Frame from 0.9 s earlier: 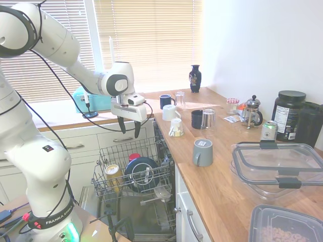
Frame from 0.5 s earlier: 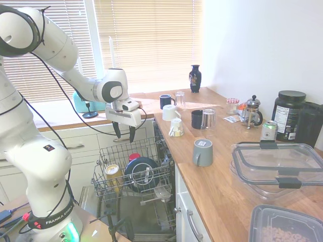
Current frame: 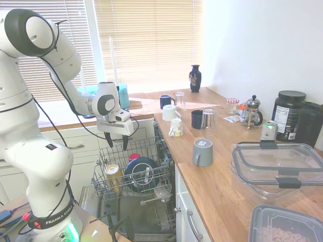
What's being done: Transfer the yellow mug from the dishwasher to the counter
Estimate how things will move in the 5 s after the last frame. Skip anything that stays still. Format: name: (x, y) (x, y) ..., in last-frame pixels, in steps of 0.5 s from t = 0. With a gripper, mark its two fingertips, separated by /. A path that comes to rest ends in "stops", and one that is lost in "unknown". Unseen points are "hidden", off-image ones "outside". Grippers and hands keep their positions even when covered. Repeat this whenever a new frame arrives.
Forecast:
yellow mug: (115, 176) (115, 176) (115, 176) (115, 176) (115, 176) (115, 176) (117, 176) (116, 175) (116, 175) (118, 174) (119, 160)
dark blue dish: (142, 174) (142, 174) (142, 174) (142, 174) (142, 174) (143, 174) (145, 174) (146, 173) (146, 173) (147, 173) (149, 172)
gripper: (125, 149)/(112, 147) (124, 163)/(110, 163) (120, 170)/(106, 171) (120, 173)/(106, 173) (123, 178)/(108, 179) (122, 182)/(108, 183) (125, 182)/(112, 183) (120, 179)/(108, 179) (116, 180)/(111, 181) (115, 179)/(114, 179) (117, 166)/(116, 166)

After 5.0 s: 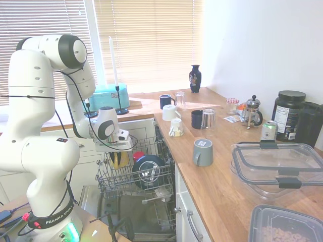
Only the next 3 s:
yellow mug: (120, 158) (131, 140) (145, 126) (158, 120) (166, 120) (172, 119) (177, 119)
gripper: (118, 164)/(117, 164) (128, 144)/(127, 144) (144, 130)/(142, 130) (154, 124)/(153, 124) (165, 123)/(163, 123) (173, 123)/(171, 123) (174, 121)/(171, 121)

